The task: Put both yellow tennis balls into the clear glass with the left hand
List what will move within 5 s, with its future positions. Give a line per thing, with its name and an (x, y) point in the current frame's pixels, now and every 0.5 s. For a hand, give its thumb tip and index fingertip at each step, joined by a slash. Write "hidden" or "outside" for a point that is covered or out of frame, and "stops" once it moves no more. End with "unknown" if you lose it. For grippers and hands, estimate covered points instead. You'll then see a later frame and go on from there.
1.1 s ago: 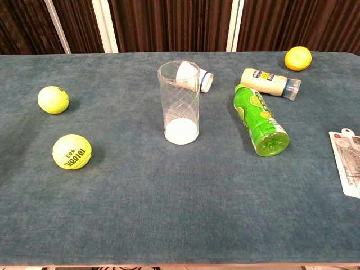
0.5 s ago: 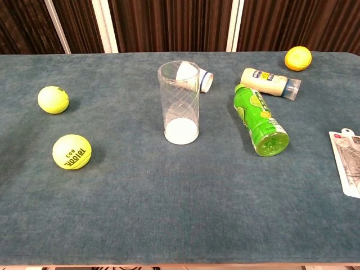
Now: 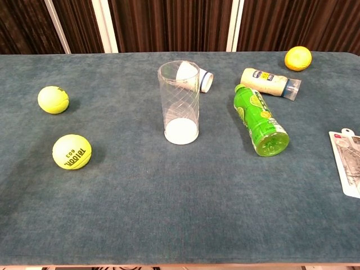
yellow tennis ball with black lettering: (72, 152) (72, 152) (72, 153) (68, 149) (72, 98) (110, 26) (157, 26) (170, 48) (176, 94) (182, 120) (182, 120)
left robot hand: outside (29, 161)/(79, 102) (58, 176)/(103, 127) (71, 174)/(100, 143) (83, 120)/(97, 100) (123, 51)/(136, 29) (166, 51)/(180, 31) (174, 71)/(193, 48) (168, 67)/(194, 35) (113, 51)/(138, 14) (55, 64)/(76, 28)

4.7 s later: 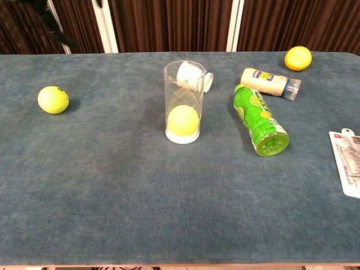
yellow tennis ball: (53, 100) (53, 100) (53, 100) (53, 100) (53, 99) (56, 91) (80, 48) (142, 20) (173, 34) (177, 46) (182, 95)
left robot hand: (76, 46)/(101, 7) (40, 77)/(60, 41) (38, 105)/(61, 71) (42, 120)/(64, 87) (50, 117)/(66, 93) (60, 106)/(72, 89) (88, 65)/(99, 44) (150, 39)/(163, 17) (178, 55)/(193, 33) (180, 67)/(196, 46) (168, 81)/(192, 46)

